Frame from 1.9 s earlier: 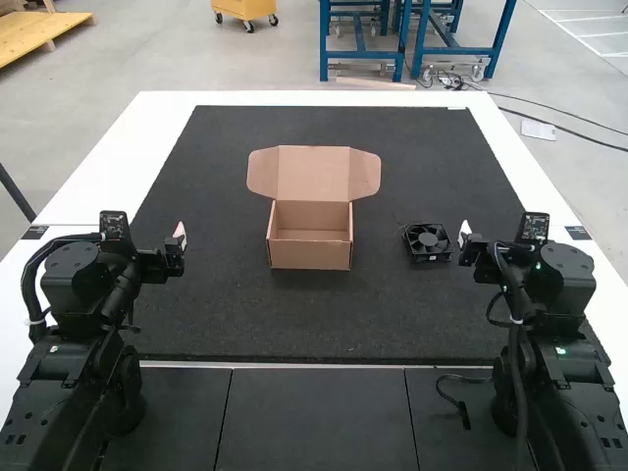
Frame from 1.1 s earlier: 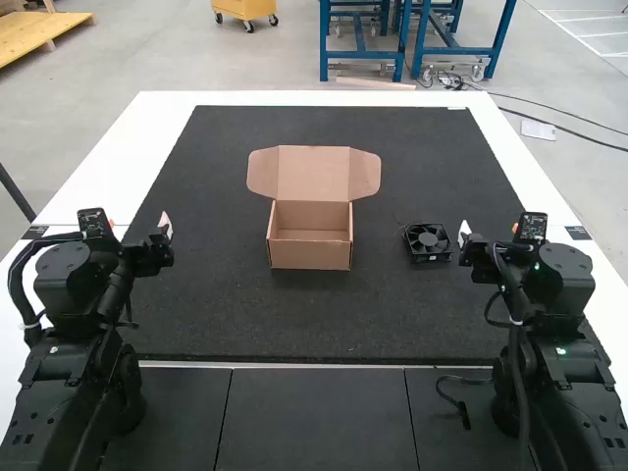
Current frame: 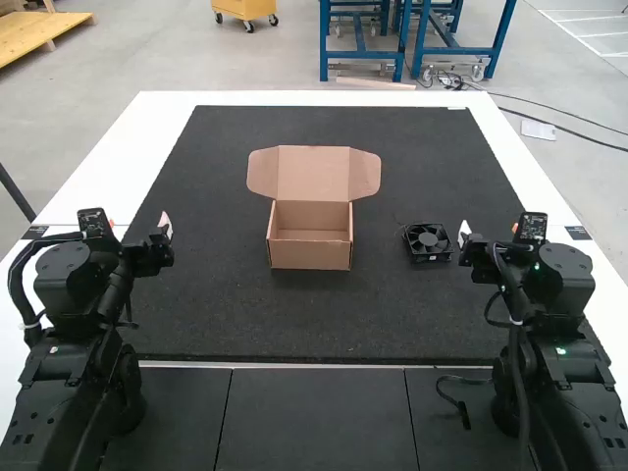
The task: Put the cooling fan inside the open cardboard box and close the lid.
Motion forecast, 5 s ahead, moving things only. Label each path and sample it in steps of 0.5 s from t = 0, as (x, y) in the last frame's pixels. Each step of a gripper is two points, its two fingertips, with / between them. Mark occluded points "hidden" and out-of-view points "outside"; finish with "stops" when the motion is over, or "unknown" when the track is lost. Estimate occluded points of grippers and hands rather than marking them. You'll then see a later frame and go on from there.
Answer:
robot's left gripper: (112, 228)/(163, 219) (112, 228)/(163, 219) (112, 228)/(163, 219) (112, 228)/(163, 219) (112, 228)/(163, 219) (112, 228)/(163, 219) (95, 204)/(149, 193) (81, 191)/(137, 179) (38, 127)/(103, 112) (41, 80)/(106, 65) (135, 135)/(185, 135)
robot's right gripper: (466, 228)/(514, 229) (465, 228)/(514, 229) (465, 228)/(514, 229) (466, 228)/(514, 229) (466, 228)/(514, 229) (465, 228)/(514, 229) (474, 215)/(524, 217) (490, 191)/(545, 195) (518, 108)/(581, 114) (524, 63)/(584, 78) (468, 106)/(514, 118)

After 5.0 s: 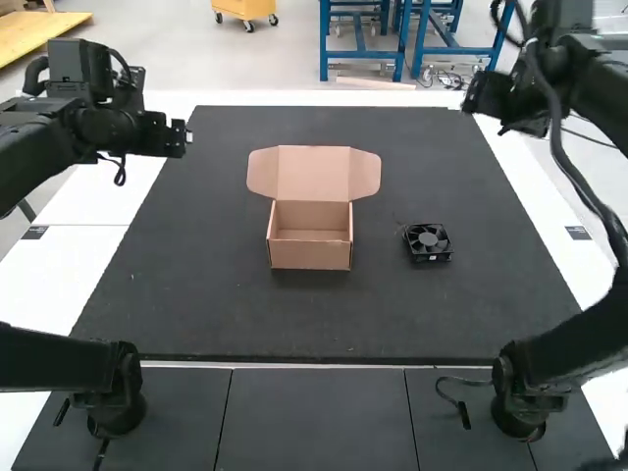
black cooling fan: (428, 242) (428, 242) (428, 242) (428, 242) (428, 242) (428, 242) (428, 242) (428, 242) (429, 243) (430, 230) (431, 213)
robot's left gripper: (135, 135)/(185, 135) (180, 153)/(224, 158) (199, 155)/(242, 159) (199, 153)/(242, 157) (195, 152)/(238, 154) (193, 145)/(237, 147) (193, 145)/(237, 147) (188, 146)/(232, 147) (184, 144)/(228, 145) (184, 144)/(228, 145) (176, 142)/(221, 142)
robot's right gripper: (468, 106)/(514, 118) (447, 177)/(488, 181) (444, 214)/(482, 210) (446, 231)/(482, 225) (444, 235)/(480, 230) (442, 236)/(478, 232) (444, 239)/(480, 234) (443, 244)/(479, 239) (446, 246)/(469, 244) (451, 244)/(451, 244) (451, 215)/(451, 215)

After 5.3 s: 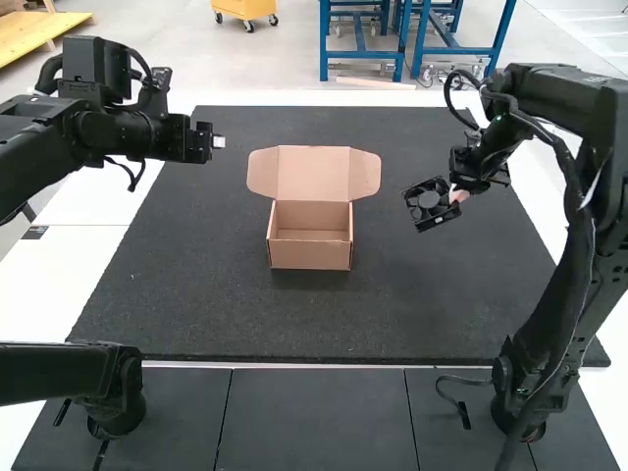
black cooling fan: (432, 203) (426, 179) (367, 178) (316, 190) (298, 204) (297, 206) (315, 206) (315, 220) (314, 233) (314, 241) (314, 241)
robot's left gripper: (174, 141)/(220, 142) (174, 135)/(220, 137) (176, 134)/(221, 137) (176, 134)/(221, 136) (174, 134)/(220, 136) (173, 131)/(219, 134) (173, 128)/(219, 131) (172, 126)/(219, 129) (172, 127)/(219, 129) (175, 140)/(220, 143) (181, 168)/(224, 171)
robot's right gripper: (454, 198)/(454, 198) (455, 172)/(455, 172) (410, 174)/(410, 174) (342, 187)/(342, 187) (317, 203)/(317, 203) (318, 211)/(318, 211) (333, 203)/(333, 203) (330, 210)/(330, 210) (321, 217)/(328, 220) (305, 194)/(328, 204) (345, 149)/(381, 152)

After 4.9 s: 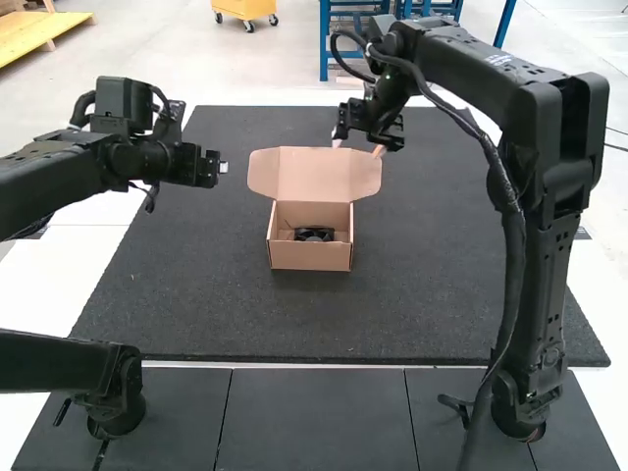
robot's left gripper: (178, 164)/(222, 166) (200, 162)/(241, 165) (194, 168)/(235, 171) (173, 175)/(215, 177) (188, 160)/(228, 162) (218, 176)/(255, 178) (222, 169)/(258, 170) (222, 169)/(258, 170) (227, 169)/(263, 171) stops
robot's right gripper: (337, 147)/(371, 153) (353, 137)/(389, 133) (369, 143)/(404, 139) (362, 139)/(396, 138) (365, 131)/(396, 140) (365, 115)/(395, 129) (367, 133)/(397, 146) (369, 140)/(398, 152) (370, 157)/(391, 166) (379, 158)/(379, 158) (370, 156)/(370, 156)

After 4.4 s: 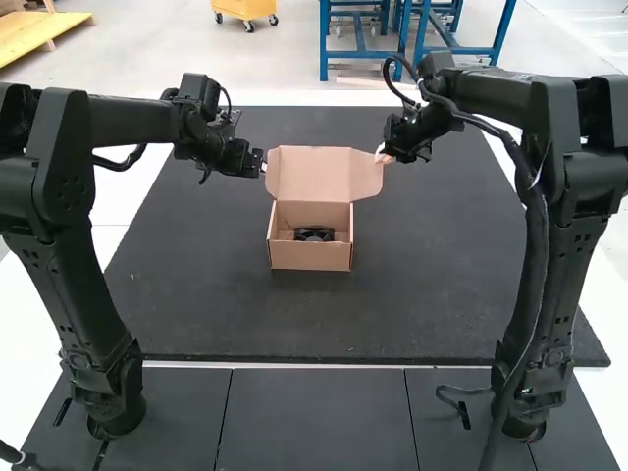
brown cardboard box: (315, 207) (313, 207) (312, 206) (310, 206) (311, 207) (311, 210) (312, 215) (312, 221) (312, 226) (312, 229) (312, 232)
robot's left gripper: (227, 169)/(263, 171) (227, 171)/(263, 172) (226, 167)/(262, 168) (227, 163)/(264, 165) (232, 174)/(268, 176) (233, 176)/(270, 179) (236, 196)/(272, 199) (236, 197)/(272, 200) (232, 210)/(268, 213) (204, 173)/(243, 174) (249, 147)/(287, 152)
robot's right gripper: (377, 158)/(381, 160) (377, 159)/(377, 159) (343, 161)/(343, 161) (349, 167)/(349, 167) (350, 174)/(350, 174) (352, 189)/(352, 189) (355, 200)/(355, 200) (349, 216)/(349, 216) (356, 236)/(356, 236) (337, 212)/(369, 208) (352, 155)/(387, 142)

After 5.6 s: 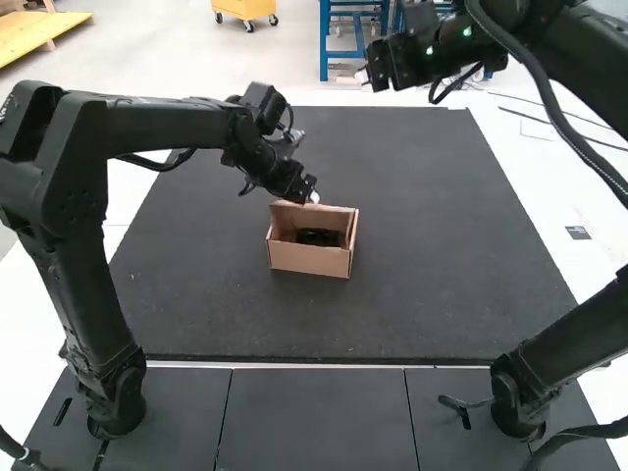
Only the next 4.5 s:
robot's left gripper: (280, 190)/(314, 200) (283, 211)/(316, 225) (286, 222)/(318, 238) (261, 162)/(297, 173) (219, 124)/(260, 132) (175, 104)/(225, 115) (147, 145)/(201, 156) (120, 174)/(179, 183) (104, 153)/(168, 161) (131, 196)/(188, 206)
robot's right gripper: (361, 80)/(402, 65) (366, 74)/(407, 61) (365, 79)/(406, 69) (364, 104)/(403, 94) (377, 37)/(420, 38) (435, 82)/(483, 86) (471, 93)/(524, 99) (475, 140)/(527, 145) (479, 161)/(533, 161) (472, 187)/(525, 186)

